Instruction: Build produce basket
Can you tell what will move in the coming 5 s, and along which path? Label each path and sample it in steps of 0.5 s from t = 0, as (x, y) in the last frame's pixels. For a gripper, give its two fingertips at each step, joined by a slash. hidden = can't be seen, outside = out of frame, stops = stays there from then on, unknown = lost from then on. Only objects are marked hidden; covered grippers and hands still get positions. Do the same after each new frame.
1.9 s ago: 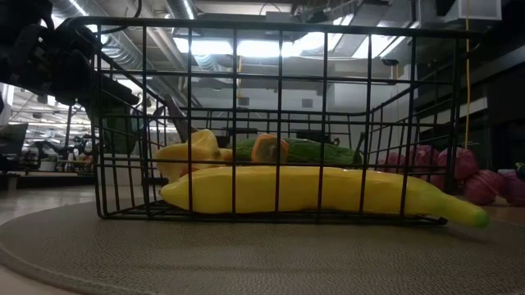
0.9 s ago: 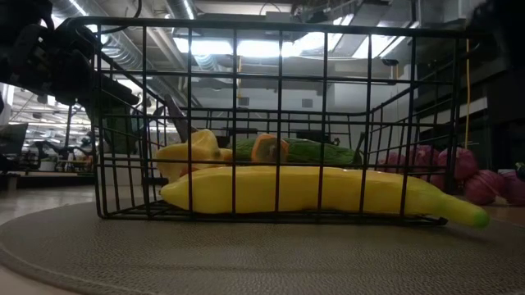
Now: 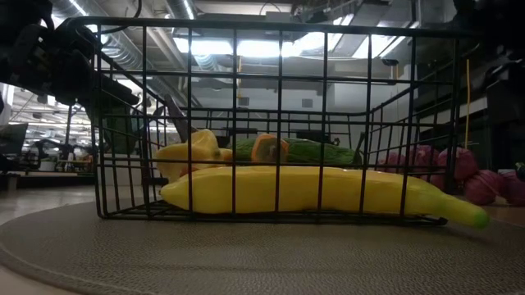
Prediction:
dark grape bunch: (522, 170) (522, 170) (517, 157) (513, 154) (500, 145) (474, 128) (414, 88) (364, 52) (319, 24) (309, 42) (309, 50)
robot's right gripper: outside outside outside outside outside outside (464, 88)/(465, 86) (383, 38)/(387, 37) (323, 20)/(326, 24) (312, 42)/(316, 47) (315, 49)/(319, 54)

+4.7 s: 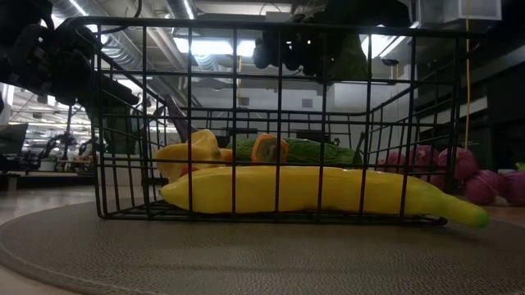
dark grape bunch: (308, 49) (309, 50) (310, 51) (308, 101) (307, 131) stops
robot's right gripper: (315, 49)/(319, 54) (315, 49)/(319, 54) (316, 49)/(320, 54) (311, 43)/(323, 59) (311, 42)/(323, 59) (305, 42)/(318, 53) (311, 84)/(323, 81) (322, 121)/(334, 119) (307, 147)/(319, 148) (301, 182)/(313, 180) (307, 197)/(319, 194)

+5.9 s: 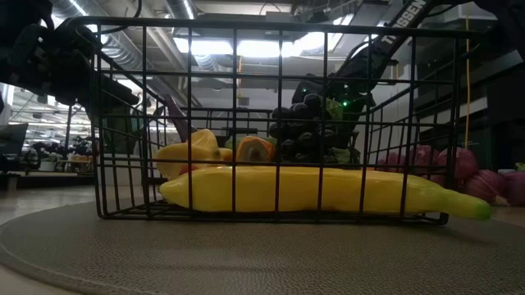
green grape bunch: hidden hidden hidden (297, 120) (254, 57) (258, 39) (232, 31) (191, 92) (174, 123) stops
robot's right gripper: (309, 199)/(319, 196) (314, 199)/(317, 198) (314, 188)/(317, 187) (283, 142)/(286, 142) (241, 60)/(240, 65) (239, 33)/(237, 39) (233, 11)/(228, 27) outside/(221, 17) outside/(262, 14) (294, 26)/(294, 53) (314, 31)/(314, 52)

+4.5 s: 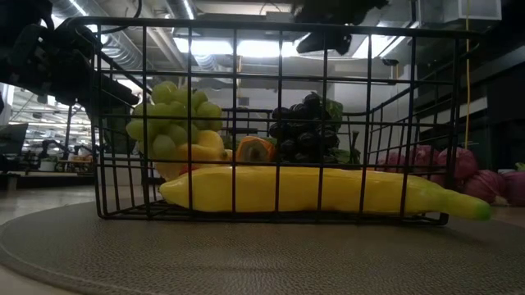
string of red onions: (456, 175) (456, 175) (456, 175) (456, 175) (456, 175) (463, 174) (474, 173) (473, 171) (465, 163) (421, 123) (355, 46)
robot's right gripper: (294, 26)/(294, 53) (314, 31)/(314, 52) (340, 37)/(348, 50) (362, 81)/(378, 87) (384, 135)/(405, 135) (406, 163)/(430, 160) (434, 205)/(461, 201) (422, 199)/(449, 198) (421, 199)/(439, 199) (380, 147)/(393, 149) (322, 45)/(328, 60)

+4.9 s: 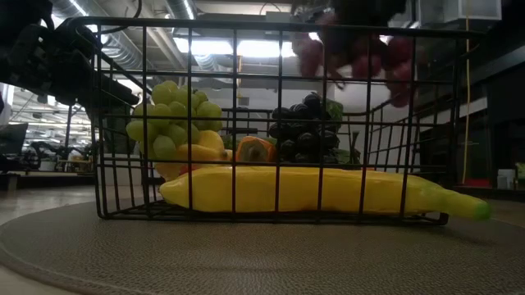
string of red onions: (359, 54) (340, 13) (337, 7) (339, 7) (338, 24) (331, 29) (318, 57) (302, 91) (300, 95) (317, 106) (310, 103)
robot's right gripper: (332, 63)/(339, 75) outside/(302, 14) outside outside outside/(295, 40) outside/(284, 37) outside/(283, 48) outside/(289, 28) (239, 20)/(251, 54) (244, 109)/(256, 119) (252, 75)/(264, 90)

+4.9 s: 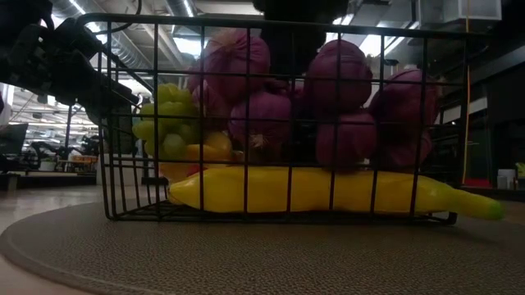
robot's right gripper: (243, 83)/(257, 98) (281, 7)/(282, 32) outside/(347, 0) outside outside/(401, 9) outside/(393, 28) (424, 22)/(386, 58) (459, 41)/(415, 73) (457, 64)/(418, 88) (434, 89)/(407, 105) (429, 106)/(405, 122)

